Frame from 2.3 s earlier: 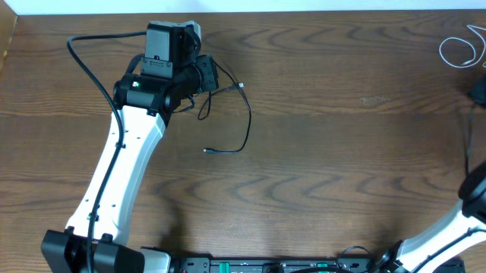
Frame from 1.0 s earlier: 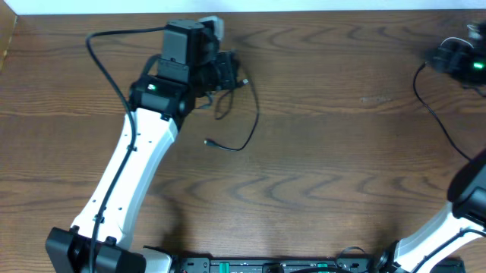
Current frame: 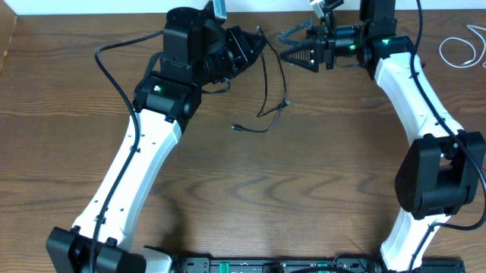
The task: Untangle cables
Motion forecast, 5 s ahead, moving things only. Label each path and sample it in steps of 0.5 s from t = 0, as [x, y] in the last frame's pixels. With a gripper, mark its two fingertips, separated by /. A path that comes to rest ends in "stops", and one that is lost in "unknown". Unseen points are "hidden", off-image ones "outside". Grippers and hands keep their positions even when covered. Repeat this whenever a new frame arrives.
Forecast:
black USB cable: [270, 91] [269, 99] [313, 109] [388, 120] [463, 132] [463, 125] [458, 135] stops
robot's left gripper: [262, 41]/[263, 40] [261, 41]/[262, 40] [245, 57]/[272, 40] [233, 61]/[263, 44] [231, 60]/[261, 43] [231, 60]/[261, 43] [231, 60]/[261, 43] [230, 66]/[260, 49] [216, 88]/[249, 69] [214, 94]/[246, 74] [213, 94]/[246, 75]
robot's right gripper: [282, 56]/[279, 42] [253, 70]/[250, 63] [288, 36]/[288, 36] outside outside outside outside outside [437, 26]/[470, 41] [373, 64]/[409, 67] [377, 67]/[414, 71]

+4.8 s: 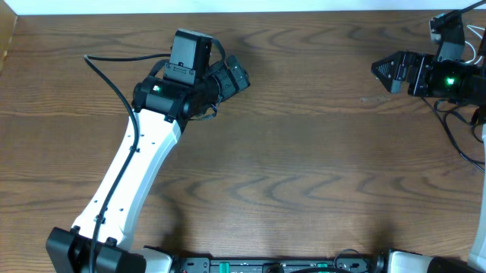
robot's left gripper: [213, 94]/[246, 75] [213, 94]/[246, 75] [213, 94]/[246, 75] [213, 94]/[246, 74] [213, 94]/[246, 74] [213, 94]/[246, 74] [213, 94]/[246, 74] [213, 94]/[246, 74] [205, 105]/[238, 86] [151, 109]/[185, 91] [125, 138]/[165, 131]
robot's right gripper: [373, 67]/[408, 70] [389, 52]/[436, 51] [373, 114]/[425, 103] [361, 150]/[407, 141] [357, 156]/[401, 147] stops

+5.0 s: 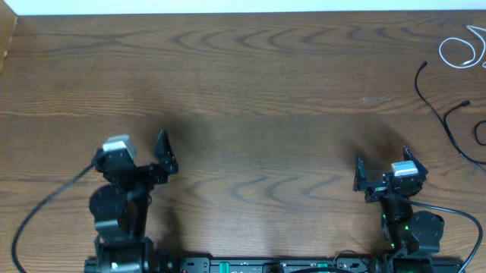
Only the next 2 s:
robot's left gripper: [125, 138]/[165, 131] [135, 156]/[175, 155] stops

